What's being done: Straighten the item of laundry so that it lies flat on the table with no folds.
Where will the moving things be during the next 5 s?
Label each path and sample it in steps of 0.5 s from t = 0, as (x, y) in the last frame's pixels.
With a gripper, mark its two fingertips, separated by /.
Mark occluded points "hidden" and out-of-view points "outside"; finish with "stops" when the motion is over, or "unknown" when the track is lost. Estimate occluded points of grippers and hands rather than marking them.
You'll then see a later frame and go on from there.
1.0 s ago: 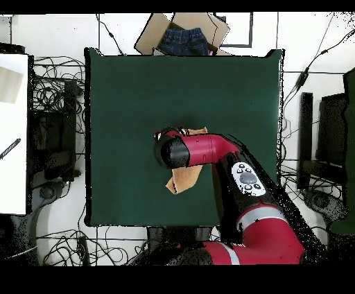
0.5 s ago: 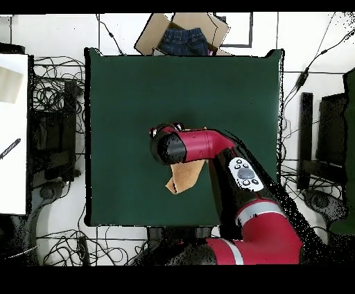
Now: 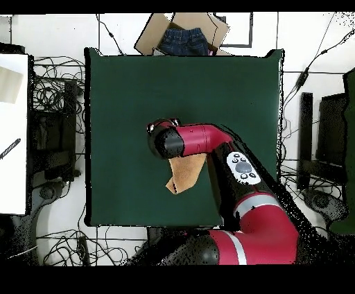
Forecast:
gripper: (157, 123)/(167, 120) (157, 124)/(168, 121) (164, 128)/(175, 125) (168, 136)/(179, 133) (165, 140)/(175, 137) (158, 143)/(167, 140) (152, 145)/(161, 142) (152, 145)/(162, 141) (159, 141)/(162, 140) (166, 138)/(166, 138) (166, 138)/(166, 138)

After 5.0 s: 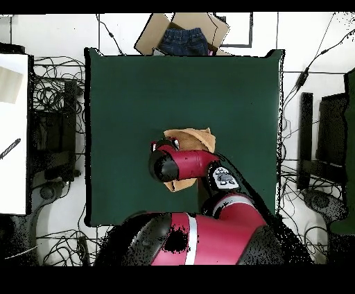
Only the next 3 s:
gripper: (166, 138)/(166, 138) (167, 137)/(167, 137) (172, 135)/(172, 135) (182, 134)/(193, 132) (188, 134)/(199, 133) (187, 135)/(197, 134) (181, 143)/(191, 142)

